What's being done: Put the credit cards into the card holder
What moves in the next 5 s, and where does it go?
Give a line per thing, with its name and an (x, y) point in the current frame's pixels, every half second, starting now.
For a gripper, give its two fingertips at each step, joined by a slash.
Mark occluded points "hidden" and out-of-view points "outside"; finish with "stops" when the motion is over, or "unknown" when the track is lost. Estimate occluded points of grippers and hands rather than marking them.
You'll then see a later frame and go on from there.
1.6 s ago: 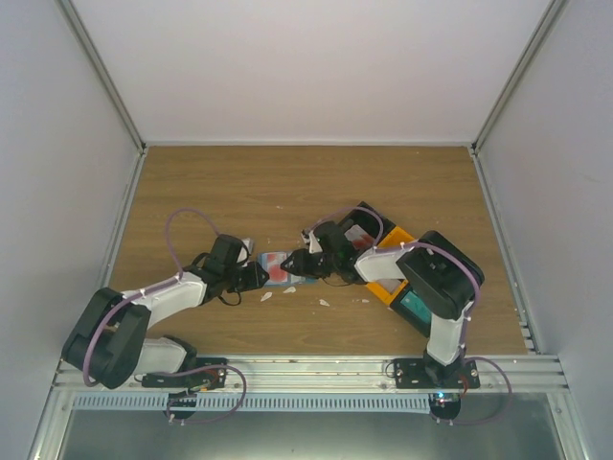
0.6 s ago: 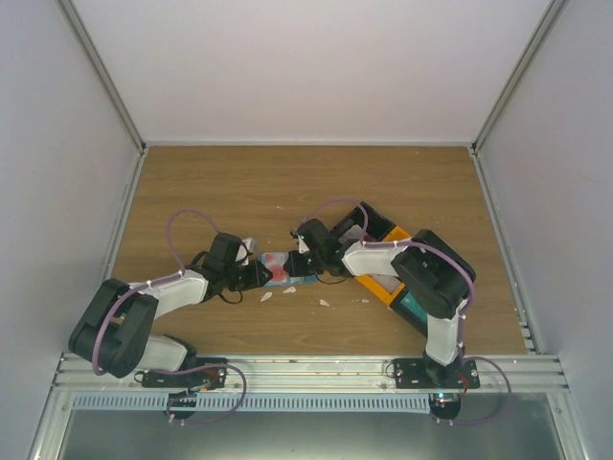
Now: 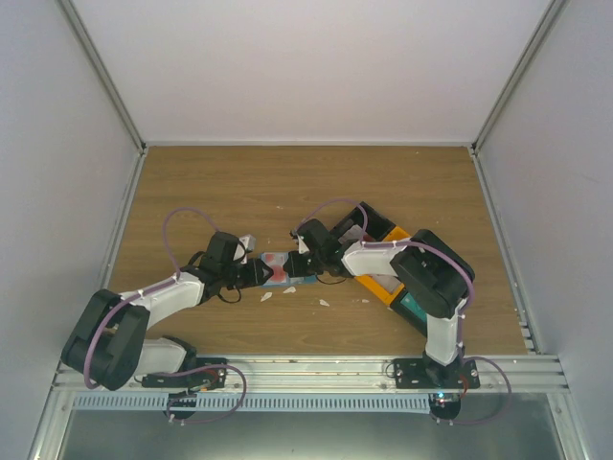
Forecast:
red and white credit card: (355, 240) (355, 240) (355, 240) (355, 240) (353, 242) (348, 249) (347, 252) hidden hidden (345, 255) (345, 255)
robot's left gripper: (262, 274)/(272, 272) (266, 276)/(273, 274) (272, 274)/(280, 273) (278, 270)/(287, 269) (292, 267)/(301, 267) (264, 263)/(278, 261) (271, 267)/(285, 265) stops
robot's right gripper: (285, 268)/(285, 268) (285, 268)/(285, 268) (284, 267)/(285, 267) (290, 255)/(294, 255) (318, 241)/(327, 241) (341, 231)/(359, 227) (329, 250)/(346, 241) (328, 259)/(343, 251) stops

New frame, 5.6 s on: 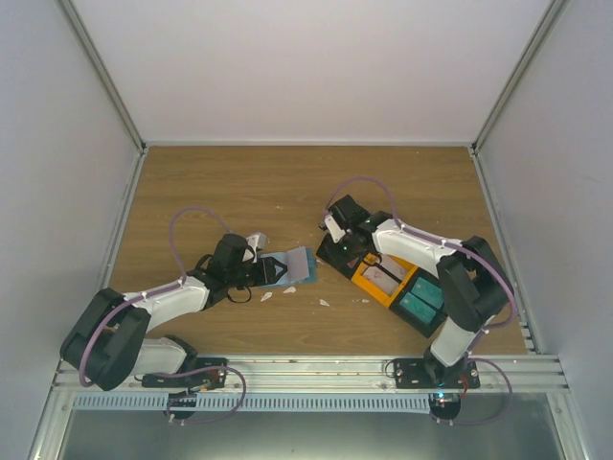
red and white credit card: (345, 255) (339, 241) (339, 234) stops
robot's left gripper: (274, 270)/(287, 268) (277, 266)/(291, 264) (296, 250)/(311, 247) (330, 231)/(339, 230) (339, 233)/(342, 233) (340, 234)/(340, 235) (337, 238)/(338, 238) (336, 237)/(336, 238) (336, 240)/(336, 240) (336, 236)/(336, 236) (335, 235)/(336, 235)
robot's right gripper: (332, 257)/(335, 255) (340, 245)/(341, 245) (344, 225)/(344, 225) (339, 226)/(339, 226) (343, 223)/(343, 223) (354, 219)/(356, 219) (354, 228)/(356, 226) (356, 228)/(358, 226) (352, 233)/(354, 231) (353, 230)/(357, 227) (352, 228)/(356, 226)

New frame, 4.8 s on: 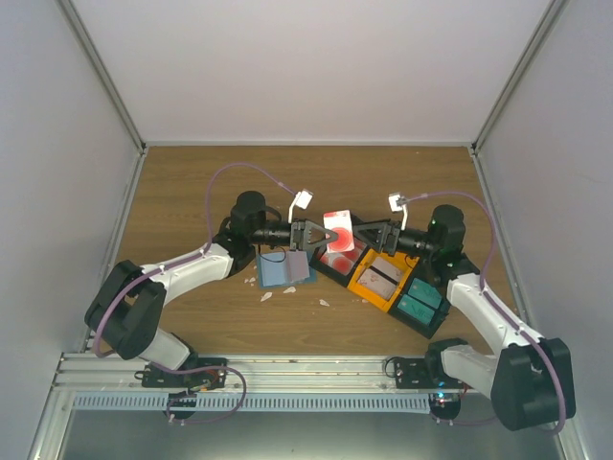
red and white credit card: (339, 231) (337, 230) (337, 229) (336, 228) (335, 227) (335, 227) (335, 228) (335, 226) (334, 227) (316, 226) (300, 239)
red and white credit card: hidden hidden hidden hidden hidden hidden hidden hidden hidden (352, 207) (343, 220)
robot's left gripper: (336, 236)/(336, 236) (335, 235)/(335, 235) (335, 234)/(335, 235) (334, 233)/(334, 233) (332, 231)/(332, 232) (332, 233)/(333, 233) (332, 235)/(332, 235) (331, 230)/(331, 230) (329, 231)/(329, 231) (313, 229)/(313, 228) (287, 252)/(287, 252)
robot's right gripper: (353, 230)/(356, 227) (352, 229)/(356, 226) (351, 229)/(355, 226) (352, 228)/(357, 226) (352, 227)/(357, 224) (348, 229)/(351, 227) (341, 232)/(342, 231) (341, 228)/(341, 228) (342, 229)/(342, 229) (357, 214)/(357, 214) (333, 227)/(334, 227)

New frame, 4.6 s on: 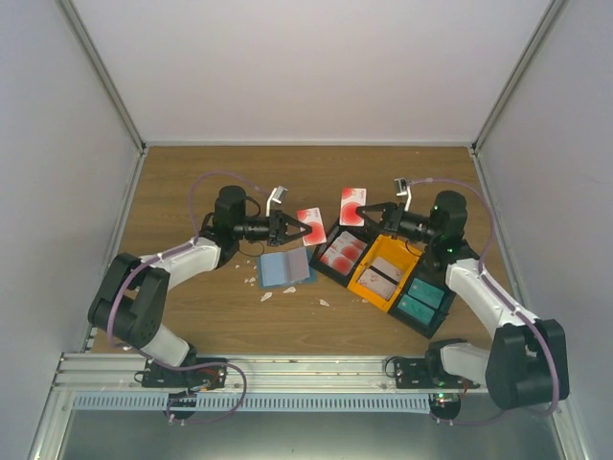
red and white credit card: (311, 226) (296, 243) (280, 260) (277, 265) (279, 267) (281, 268) (283, 267) (288, 267) (291, 265) stops
red and white credit card: (352, 207) (339, 225) (326, 242) (316, 242) (308, 252) (309, 259) stops
black and orange card bins: (382, 277) (386, 274) (391, 271) (397, 267) stops
robot's left gripper: (310, 230)/(310, 230) (282, 260)/(283, 259) (276, 266)/(277, 266) (277, 269)/(278, 269) (278, 271)/(279, 270) (280, 270)/(281, 270) (284, 271)/(285, 270) (288, 270)/(288, 270) (291, 270)/(296, 267) (279, 270)/(292, 264) (283, 271)/(285, 270)
robot's right gripper: (358, 210)/(358, 210) (320, 242)/(320, 242) (322, 253)/(322, 253) (324, 244)/(324, 244) (310, 258)/(310, 258) (314, 260)/(314, 260) stops

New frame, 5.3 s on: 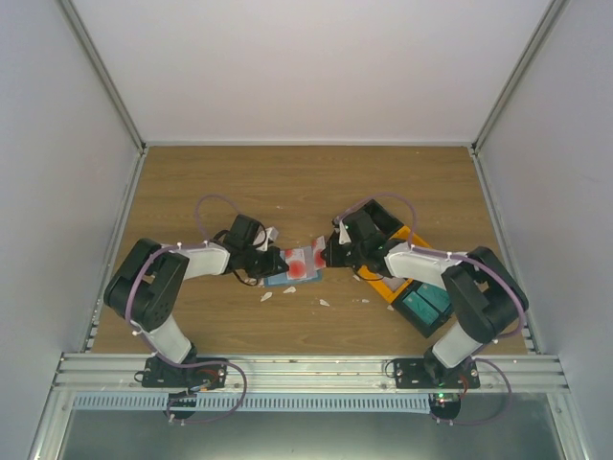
red and white credit card: (319, 253) (324, 253) (324, 249) (319, 246) (306, 253) (302, 261) (298, 263) (294, 264) (291, 265) (288, 267) (283, 267)
robot's left gripper: (287, 269)/(288, 269) (293, 269)/(293, 269) (298, 270)/(300, 269) (287, 269)/(299, 266) (276, 273)/(281, 272) (274, 275)/(278, 274) (274, 275)/(278, 274) (274, 275)/(278, 274) (274, 275)/(278, 275) (268, 273)/(273, 272) (270, 278)/(272, 277)
robot's right gripper: (323, 254)/(323, 254) (328, 255)/(328, 255) (327, 255)/(327, 255) (323, 242)/(323, 242) (309, 258)/(309, 258) (304, 263)/(304, 263) (302, 265)/(302, 265) (298, 266)/(298, 266) (294, 268)/(295, 269) (292, 269)/(292, 270) (287, 270)/(287, 270)

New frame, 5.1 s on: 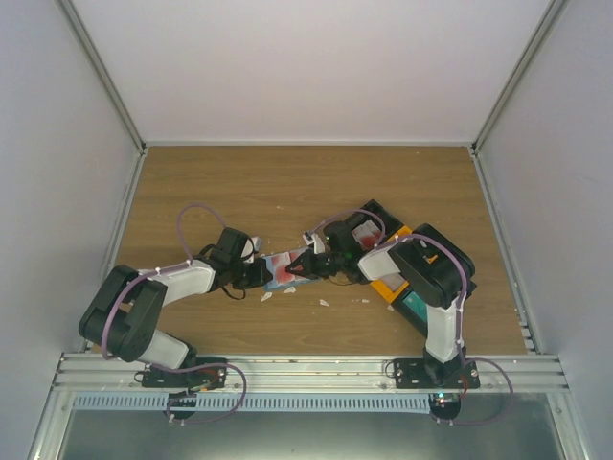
robot's left gripper: (270, 278)/(272, 277) (272, 277)/(274, 277) (272, 277)/(274, 277) (266, 278)/(270, 277) (267, 278)/(270, 277) (267, 277)/(271, 277) (261, 267)/(272, 264) (264, 276)/(275, 273) (267, 275)/(277, 272) (273, 275)/(282, 272) (278, 274)/(289, 270)
robot's right gripper: (287, 270)/(287, 270) (284, 272)/(286, 272) (284, 267)/(293, 267) (285, 269)/(287, 268) (284, 265)/(294, 263) (279, 271)/(288, 268) (280, 265)/(290, 262) (287, 272)/(290, 270) (290, 270)/(290, 270) (290, 270)/(290, 270) (299, 250)/(307, 248)

